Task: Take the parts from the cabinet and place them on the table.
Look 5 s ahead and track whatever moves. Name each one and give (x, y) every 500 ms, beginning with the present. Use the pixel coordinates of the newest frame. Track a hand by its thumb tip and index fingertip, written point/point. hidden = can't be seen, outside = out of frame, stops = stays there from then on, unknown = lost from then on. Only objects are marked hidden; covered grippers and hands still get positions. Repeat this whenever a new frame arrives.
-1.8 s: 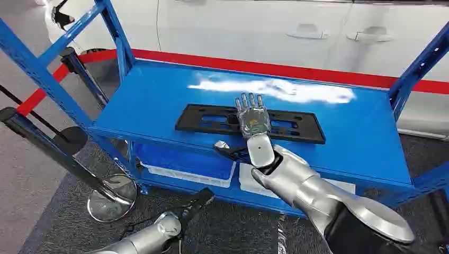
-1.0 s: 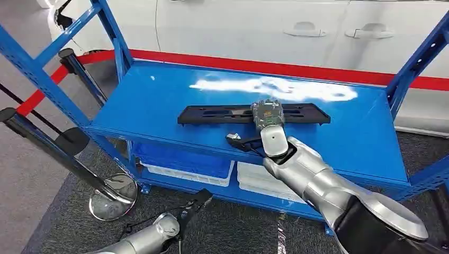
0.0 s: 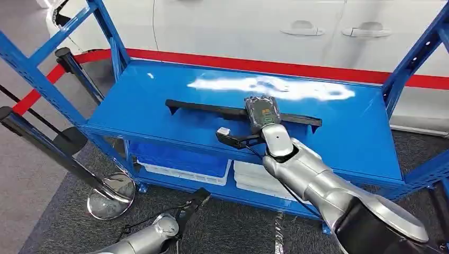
black plastic bracket: (244, 114) (214, 81) (193, 60) (193, 41) (173, 59) (157, 71) (146, 79) (175, 79) (188, 82) (165, 83) (162, 83)
right robot hand: (246, 117)/(248, 102) (227, 87)/(231, 73) (217, 72)/(220, 58) (246, 72)/(257, 56) (256, 106)/(264, 94) (252, 131)/(256, 121) (241, 149)/(243, 139) (248, 171)/(253, 151) (255, 173)/(253, 154) (231, 162)/(228, 144) (228, 165)/(227, 146)
left robot hand: (194, 211)/(209, 198) (184, 211)/(195, 199) (178, 214)/(188, 201) (175, 215)/(184, 203) (174, 219)/(184, 201) (167, 229)/(174, 207) (161, 245)/(163, 219) (170, 235)/(171, 216) (174, 239)/(174, 221) (168, 242)/(165, 228) (171, 239)/(168, 224)

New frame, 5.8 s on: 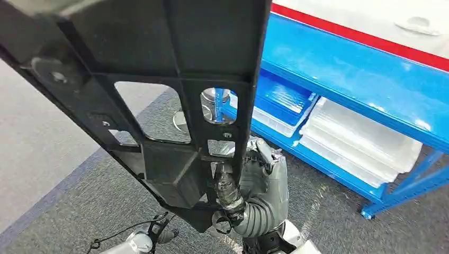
black plastic bracket: (158, 84) (146, 96) (147, 99) (148, 102) (148, 114) (161, 119) (161, 149) (169, 173) (167, 178) (163, 183) (167, 186)
right robot hand: (223, 168)/(225, 150) (212, 178)/(210, 159) (216, 178)/(213, 160) (220, 180)/(218, 163) (221, 184)/(219, 168) (230, 185)/(227, 168) (230, 189)/(226, 173) (230, 190)/(228, 174) stops
left robot hand: (175, 233)/(172, 217) (172, 244)/(168, 230) outside (172, 244)/(164, 229) (170, 240)/(163, 226) (175, 239)/(167, 227) (168, 243)/(164, 232) outside outside outside outside

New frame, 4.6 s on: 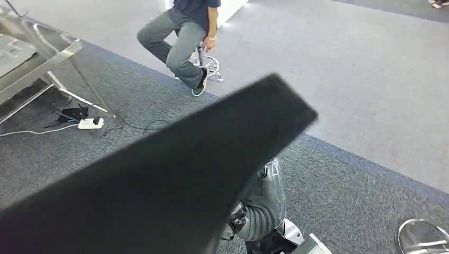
black plastic bracket: (163, 184) (168, 186) (160, 181) (156, 191) (172, 192) (179, 195) (216, 192) (307, 214) (291, 214) (286, 220) (284, 228)
right robot hand: (227, 191)/(224, 175) (228, 192)/(225, 175) (227, 191)/(224, 175) (227, 194)/(224, 178) (230, 194)/(227, 178) (232, 193)/(229, 177) (236, 193)/(232, 178) (239, 196)/(234, 183) (225, 204)/(219, 192) (213, 215)/(205, 204) (202, 226)/(192, 216)

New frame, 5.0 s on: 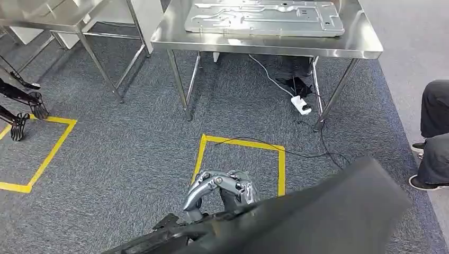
black plastic bracket: (284, 228) (260, 214) (242, 213) (242, 214) (242, 216) (242, 219) (216, 207) (193, 193) (198, 195) (203, 198) (205, 199)
right robot hand: (202, 226)/(192, 216) (201, 220)/(191, 209) (202, 220)/(192, 208) (202, 220)/(192, 208) (203, 221)/(193, 209) (203, 222)/(194, 210) (208, 222)/(198, 210) (209, 221)/(200, 209) (211, 222)/(202, 210) (213, 224)/(203, 212) (214, 225)/(205, 213)

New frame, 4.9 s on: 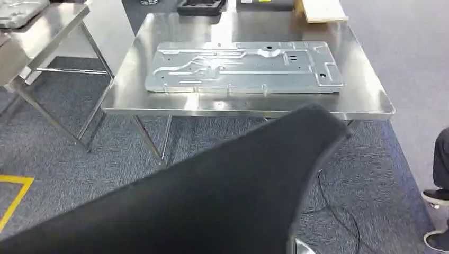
black plastic bracket: (207, 200) (191, 204) (150, 237) (135, 226) (142, 232) (149, 239) (160, 241) (172, 243) (196, 218) (239, 152) (282, 87)
right robot hand: (214, 225)/(205, 213) (215, 226)/(205, 213) (221, 229)/(209, 213) (219, 226)/(207, 210) (214, 227)/(203, 212) (209, 228)/(198, 214) (207, 229)/(197, 216) (206, 230)/(197, 218) (216, 208)/(208, 195) (243, 149)/(237, 134) (270, 91)/(265, 73)

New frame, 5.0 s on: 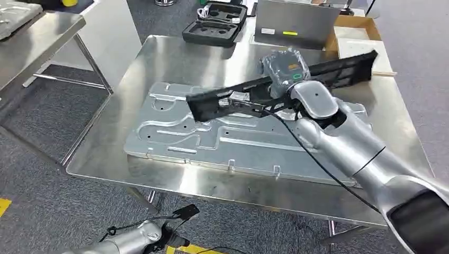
black plastic bracket: (282, 87) (289, 99) (289, 109) (280, 100) (276, 94) (273, 87) (273, 75) (275, 62) (276, 48) (262, 34) (270, 26)
right robot hand: (270, 91)/(265, 73) (281, 93)/(280, 61) (277, 106)/(280, 61) (272, 100)/(278, 56) (279, 97)/(285, 56) (314, 105)/(316, 79) (314, 155)/(318, 132) (311, 202)/(317, 183) (307, 246)/(315, 234) outside outside
left robot hand: (187, 243)/(179, 227) (188, 242)/(180, 226) (185, 239)/(177, 225) (182, 234)/(174, 226) (172, 235)/(168, 231) (167, 248)/(166, 239) outside outside outside outside (163, 243)/(173, 231)

